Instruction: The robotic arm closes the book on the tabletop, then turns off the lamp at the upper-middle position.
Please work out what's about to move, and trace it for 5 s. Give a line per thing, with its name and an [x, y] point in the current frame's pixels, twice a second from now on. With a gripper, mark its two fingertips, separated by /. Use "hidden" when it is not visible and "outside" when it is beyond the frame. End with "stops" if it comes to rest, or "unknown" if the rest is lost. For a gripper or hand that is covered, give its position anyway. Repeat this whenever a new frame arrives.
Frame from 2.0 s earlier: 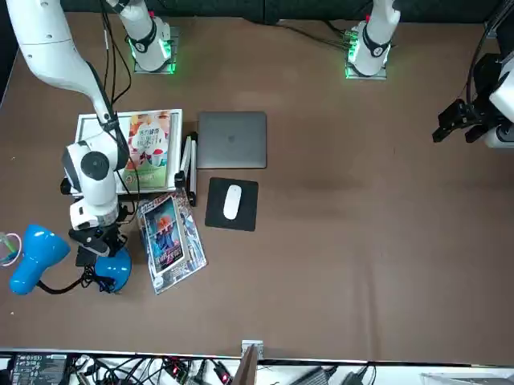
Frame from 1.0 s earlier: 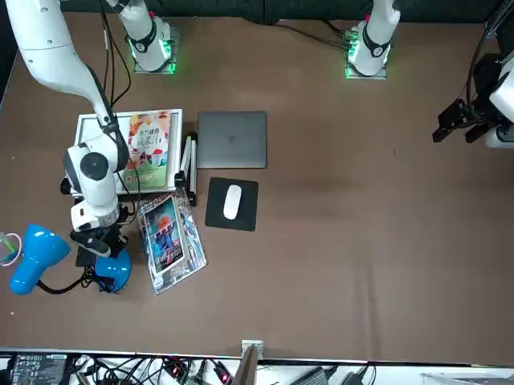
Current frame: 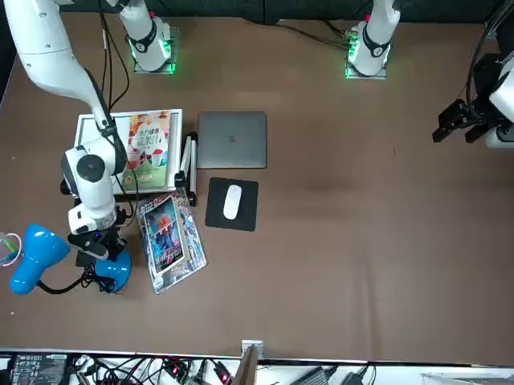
left gripper: [112, 261]/[116, 259] [114, 260]/[117, 258] [115, 259]/[118, 256] [118, 255]/[121, 253] [121, 253]/[124, 250] [124, 253]/[128, 249] [126, 246]/[130, 243] [133, 229]/[136, 226] [129, 200]/[133, 195] [113, 164]/[117, 158] [96, 140]/[99, 134]

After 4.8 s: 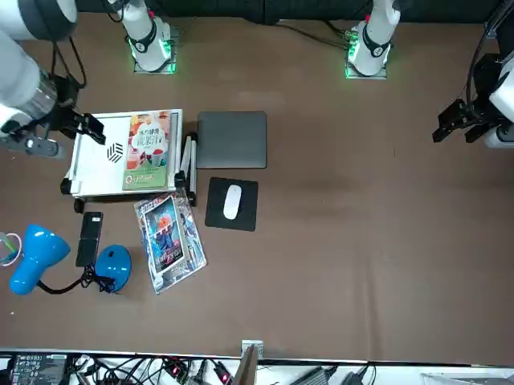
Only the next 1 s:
left gripper: [102, 144]/[105, 139] [90, 136]/[93, 130] [74, 133]/[77, 126]

